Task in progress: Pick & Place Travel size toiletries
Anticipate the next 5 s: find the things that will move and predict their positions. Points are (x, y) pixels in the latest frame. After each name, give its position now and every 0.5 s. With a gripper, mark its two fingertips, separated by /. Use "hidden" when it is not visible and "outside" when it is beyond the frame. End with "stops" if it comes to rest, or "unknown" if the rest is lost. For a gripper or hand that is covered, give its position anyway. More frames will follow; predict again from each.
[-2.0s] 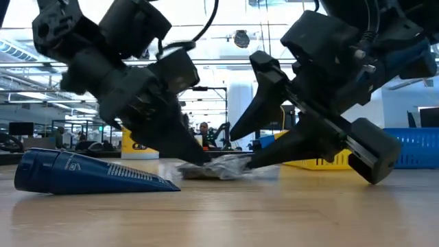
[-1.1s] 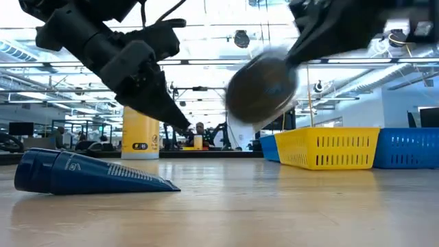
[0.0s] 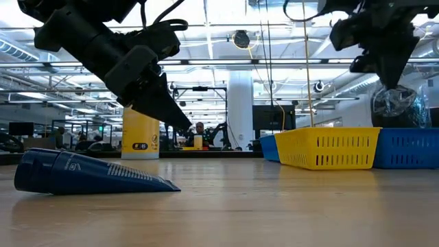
robot's left gripper: (190, 127)/(190, 127) (189, 127)/(190, 127) (188, 129)/(188, 129) (189, 126)/(189, 126) (190, 124)/(191, 124) (150, 108)/(149, 108) outside outside outside (18, 174)/(9, 176) (195, 97)/(195, 97)
robot's right gripper: (390, 83)/(390, 83) (375, 108)/(372, 109) (360, 106)/(359, 105) (379, 139)/(380, 139) (349, 110)/(349, 110) (300, 43)/(300, 43) (287, 69)/(286, 69) (286, 69)/(286, 69) (287, 72)/(287, 72) (287, 72)/(287, 72) (279, 69)/(276, 70)

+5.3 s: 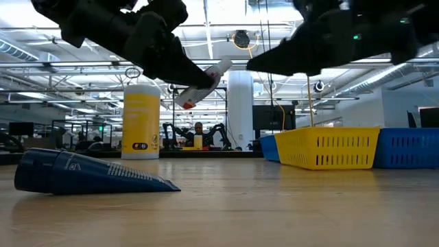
small white toothpaste tube: (203, 84) (203, 84) (213, 91) (267, 104) (279, 127) hidden hidden hidden hidden hidden hidden
dark blue tube: (91, 174) (91, 174) (91, 174) (91, 174) (91, 174) (91, 174) (91, 174) (91, 174) (91, 174) (95, 175) (140, 149)
robot's left gripper: (213, 84)/(213, 84) (214, 82)/(214, 82) (216, 80)/(216, 79) (211, 88)/(212, 83) (204, 98)/(207, 95) (204, 98)/(207, 95) (203, 99)/(206, 97) (195, 98)/(190, 90) (79, 92)/(38, 79) (106, 164)/(62, 165) (116, 180)/(104, 184)
robot's right gripper: (254, 63)/(252, 66) (228, 60)/(226, 65) (229, 69)/(229, 70) (280, 78)/(281, 77) (288, 112)/(290, 111) (287, 120)/(289, 118) (283, 100)/(288, 99) (282, 55)/(277, 59) (277, 53)/(270, 54) stops

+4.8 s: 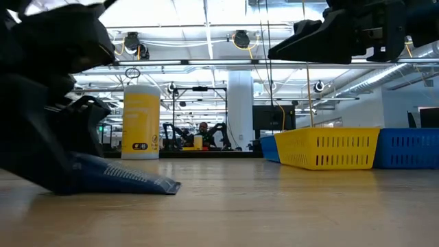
dark blue tube: (102, 175) (198, 111) (205, 94) (213, 78) (219, 66) (225, 54) (252, 65) (291, 90) (331, 116) hidden hidden
robot's left gripper: (103, 182)/(68, 191) (194, 123)/(197, 124) (221, 95)/(226, 97) (215, 77)/(219, 80) (219, 56)/(224, 59) (221, 51)/(227, 53) (221, 62)/(227, 69) (212, 99)/(221, 110) (220, 109)/(228, 114) (220, 111)/(227, 115) (219, 113)/(226, 117)
robot's right gripper: (278, 54)/(270, 55) (276, 62)/(270, 64) (265, 76)/(265, 91) (265, 80)/(265, 92) (267, 49)/(263, 63) (259, 43)/(255, 55) (261, 61)/(261, 62) (320, 72)/(320, 72) (349, 95)/(349, 95) (338, 103)/(338, 103) (324, 110)/(321, 111)

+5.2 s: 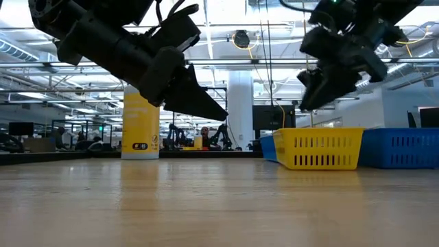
yellow plastic basket: (318, 148) (322, 147) (325, 145) stops
robot's left gripper: (221, 115)/(226, 117) (244, 136)/(247, 136) (293, 145)/(294, 146) (280, 165)/(281, 166) (241, 142)/(241, 142) (251, 137)/(251, 137) (275, 136)/(276, 136) (281, 135)/(282, 135) (283, 148)/(283, 148) (288, 143)/(289, 143) (291, 136)/(291, 136)
robot's right gripper: (311, 106)/(305, 107) (319, 63)/(305, 64) (363, 44)/(349, 44) (359, 46)/(349, 46) (349, 85)/(350, 85) (398, 112)/(398, 112) (402, 126)/(402, 126) (388, 120)/(388, 120) (383, 115)/(383, 115) outside (429, 140)/(429, 140)

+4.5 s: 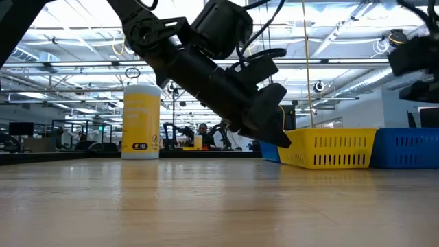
robot's left gripper: (288, 143)/(289, 143) (291, 136)/(291, 136) (287, 141)/(288, 141) (262, 105)/(262, 105) (263, 100)/(263, 100) (263, 101)/(263, 101) (249, 94)/(249, 94) (165, 61)/(165, 61) (112, 55)/(111, 54) (90, 69)/(88, 68) (103, 69)/(102, 69)
robot's right gripper: outside (429, 140)/(429, 140) (423, 139)/(423, 139) (394, 95)/(394, 95) (340, 52)/(340, 52) (362, 48)/(362, 48) (370, 57)/(370, 57) (370, 61)/(370, 61) stops

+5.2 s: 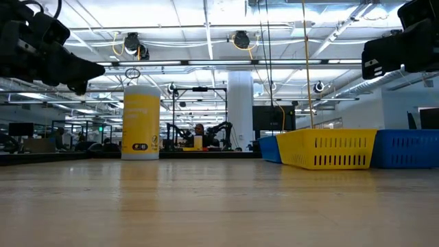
robot's left gripper: (103, 71)/(102, 71) (100, 63)/(99, 63) (100, 61)/(99, 60) (102, 55)/(101, 55) stops
robot's right gripper: (370, 61)/(370, 61) (370, 61)/(370, 61) (370, 61)/(370, 61) (370, 61)/(370, 61) (370, 61)/(370, 61) (364, 63)/(364, 63) (347, 74)/(347, 74) stops

